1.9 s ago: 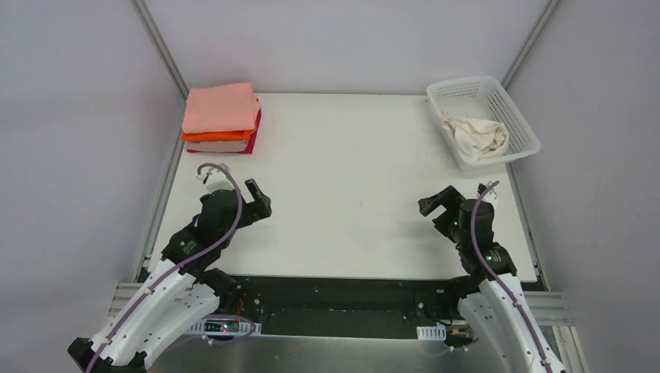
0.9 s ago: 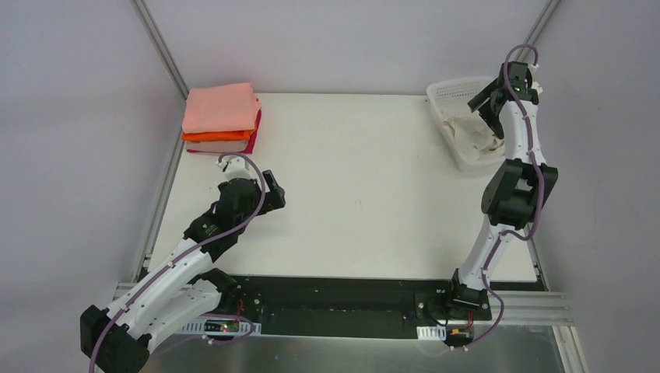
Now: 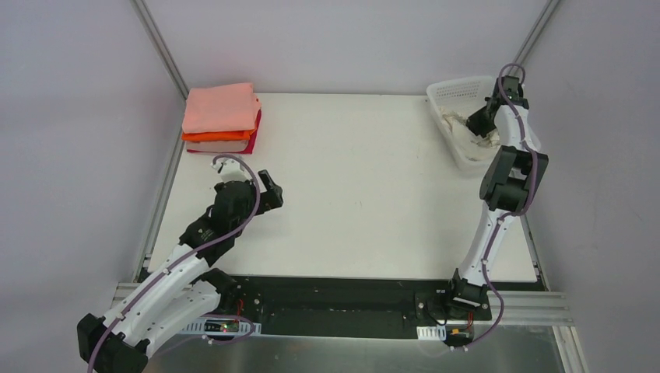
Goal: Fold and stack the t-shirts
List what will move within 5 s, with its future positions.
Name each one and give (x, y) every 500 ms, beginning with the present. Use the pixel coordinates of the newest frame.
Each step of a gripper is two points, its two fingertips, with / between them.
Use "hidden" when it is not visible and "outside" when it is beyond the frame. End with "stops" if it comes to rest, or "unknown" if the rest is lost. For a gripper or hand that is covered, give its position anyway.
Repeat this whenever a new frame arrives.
cream t-shirt: (475, 136) (463, 91) (371, 158) (343, 204) (341, 213) (340, 212) (340, 212) (338, 213) (338, 213) (338, 214) (329, 211)
left gripper: (262, 171)/(280, 189) (249, 182)/(273, 195) (241, 192)/(266, 207) (244, 195)/(268, 213) (258, 192)/(279, 216) (276, 183)/(295, 208) (296, 178)/(311, 197) (309, 196)/(313, 201) (306, 201)/(309, 204) (301, 202)/(304, 205) (271, 191)/(274, 196)
right gripper: (467, 124)/(471, 128) (468, 77)/(471, 81) (370, 142)/(373, 146) (342, 192)/(345, 195) (352, 193)/(366, 192) (349, 204)/(375, 209) (324, 219)/(347, 222) (320, 221)/(342, 223) (319, 224)/(337, 225) (321, 212)/(326, 217) (389, 196)/(390, 201)

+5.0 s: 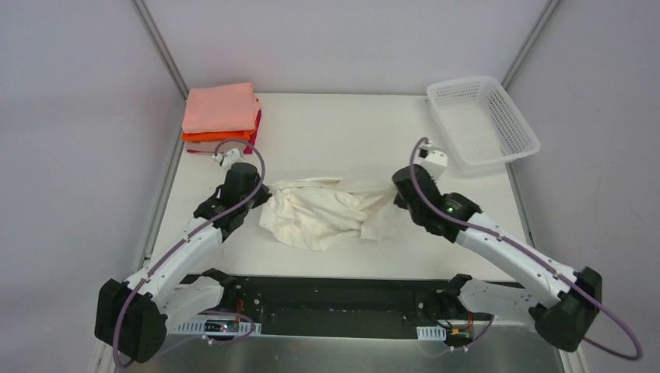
cream t-shirt: (328, 211) (342, 165) (340, 193) (340, 198) (335, 114) (340, 157) (345, 184) (344, 185) (343, 184) (343, 185) (340, 190)
left gripper: (268, 190)/(271, 195) (228, 134)/(230, 139) (152, 154)/(156, 156) (174, 132)/(178, 136) (208, 83)/(212, 88) (226, 142)/(229, 147) (250, 167)/(254, 165) (261, 140)/(272, 168) (287, 121)/(297, 155) (311, 134)/(320, 168) (333, 173)/(345, 208)
right gripper: (395, 195)/(396, 200) (447, 142)/(448, 147) (515, 151)/(518, 154) (495, 134)/(498, 137) (462, 66)/(461, 72) (453, 135)/(453, 141) (435, 174)/(439, 177) (423, 169)/(451, 183) (384, 189)/(407, 198) (360, 206)/(388, 218) (349, 160)/(375, 169)

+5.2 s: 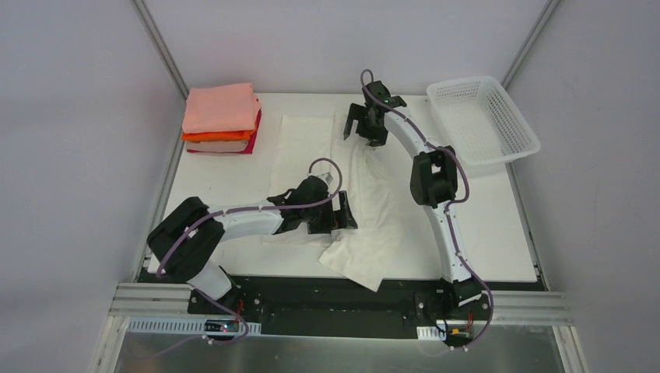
cream t-shirt: (338, 193) (335, 191) (335, 191) (335, 191) (335, 191) (335, 191) (335, 189) (334, 185) (333, 175) (339, 156) (351, 165)
left gripper: (343, 192)/(357, 228) (331, 181)/(345, 215) (277, 212)/(289, 243) (281, 217)/(286, 240) (284, 227)/(285, 238) (283, 235)/(284, 239) (282, 236)/(283, 240) (282, 228)/(283, 232) (279, 206)/(281, 210) (237, 143)/(240, 147) (180, 106)/(184, 110)
right gripper: (344, 138)/(369, 145) (356, 127)/(381, 135) (378, 206)/(398, 212) (380, 229)/(404, 235) (381, 247)/(406, 251) (372, 269)/(396, 269) (375, 281)/(387, 280) (387, 255)/(390, 257) (398, 204)/(399, 210) (452, 132)/(452, 137) (530, 92)/(528, 98)

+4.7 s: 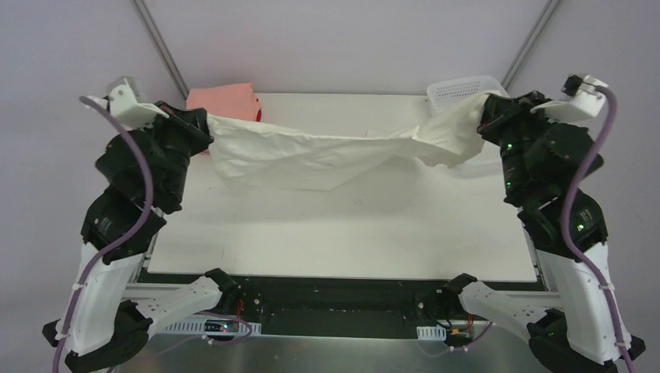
cream t-shirt: (340, 149) (361, 180) (354, 194) (348, 208) (345, 213) (347, 210) stops
left gripper: (205, 112)/(208, 117) (157, 100)/(161, 103) (191, 116)/(195, 118) (226, 132)/(230, 134) (254, 133)/(258, 134) (267, 111)/(274, 120) (277, 85)/(286, 112) (313, 135)/(317, 167) (310, 154)/(315, 186) stops
right gripper: (488, 97)/(487, 102) (569, 88)/(567, 94) (511, 104)/(511, 110) (453, 121)/(455, 126) (418, 126)/(423, 131) (407, 116)/(417, 125) (392, 110)/(409, 122) (378, 136)/(399, 154) (376, 127)/(395, 145) (370, 105)/(387, 122) (372, 108)/(391, 123)

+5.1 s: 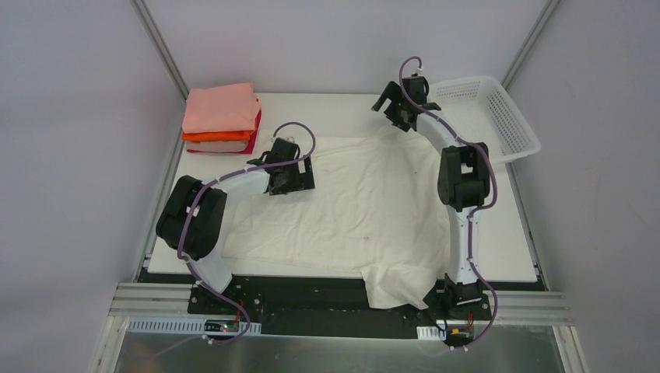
cream t-shirt: (348, 207) (348, 207) (348, 206) (349, 205) (352, 205) (356, 202) stops
left gripper: (308, 158)/(313, 189) (308, 158)/(313, 189) (308, 158)/(313, 189) (306, 157)/(312, 188) (297, 155)/(304, 186) (283, 161)/(291, 187) (268, 176)/(275, 193) (270, 191)/(274, 201) (267, 201)/(270, 203) (263, 198)/(266, 199) (258, 187)/(261, 188)
right gripper: (372, 109)/(392, 124) (374, 115)/(393, 132) (372, 100)/(387, 116) (376, 120)/(396, 134) (389, 173)/(418, 188) (396, 175)/(425, 189) (398, 172)/(427, 184) stops

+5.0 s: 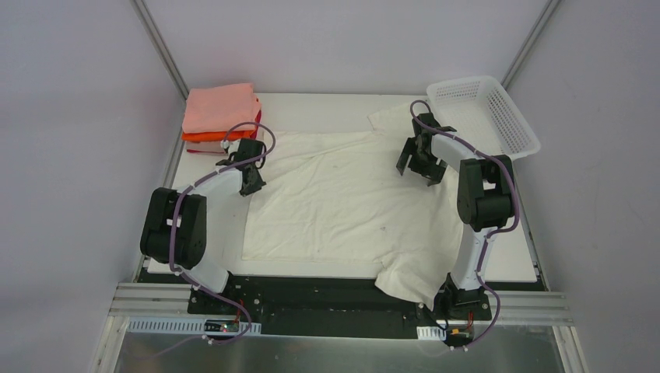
cream t-shirt: (360, 200) (360, 200) (361, 196) (361, 192) (362, 188) (361, 182) stops
left gripper: (258, 186)/(261, 188) (255, 173)/(261, 183) (264, 165)/(272, 181) (274, 157)/(284, 178) (282, 151)/(293, 177) (274, 154)/(287, 181) (255, 190)/(265, 214) (251, 209)/(257, 228) (254, 219)/(255, 233) (255, 226)/(254, 235) (255, 230)/(254, 235)
right gripper: (398, 172)/(427, 184) (398, 172)/(427, 184) (402, 177)/(430, 191) (405, 182)/(434, 197) (409, 186)/(438, 203) (410, 183)/(440, 200) (421, 204)/(440, 217) (424, 213)/(438, 225) (423, 216)/(437, 227) (417, 230)/(436, 244) (406, 253)/(434, 272)

